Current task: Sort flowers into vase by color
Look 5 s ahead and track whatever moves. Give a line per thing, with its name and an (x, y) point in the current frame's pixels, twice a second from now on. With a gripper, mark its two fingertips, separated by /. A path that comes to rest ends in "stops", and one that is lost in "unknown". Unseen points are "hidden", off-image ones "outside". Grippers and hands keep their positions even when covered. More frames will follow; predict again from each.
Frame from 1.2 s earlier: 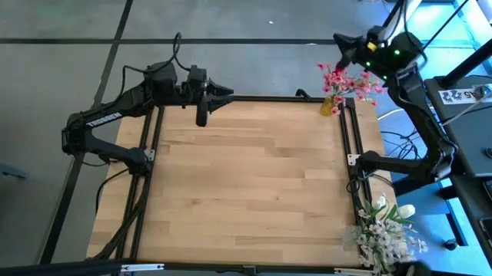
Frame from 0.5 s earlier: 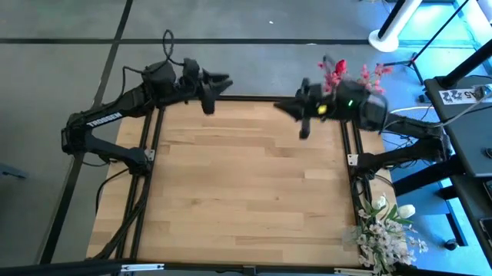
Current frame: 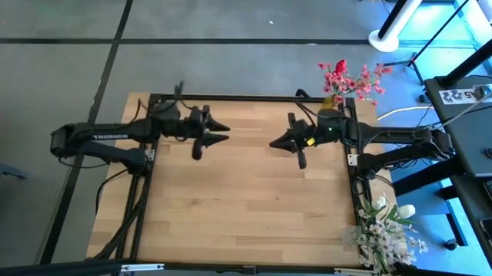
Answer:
robot's left gripper: (231, 129)/(230, 136) (223, 140)/(223, 146) (221, 151)/(219, 158) (216, 147)/(213, 154) (211, 134)/(209, 141) (202, 146)/(201, 152) (201, 155)/(199, 162) (194, 158)/(192, 165) stops
robot's right gripper: (269, 143)/(269, 143) (281, 140)/(281, 139) (287, 144)/(288, 143) (320, 157)/(320, 156) (311, 163)/(310, 162) stops

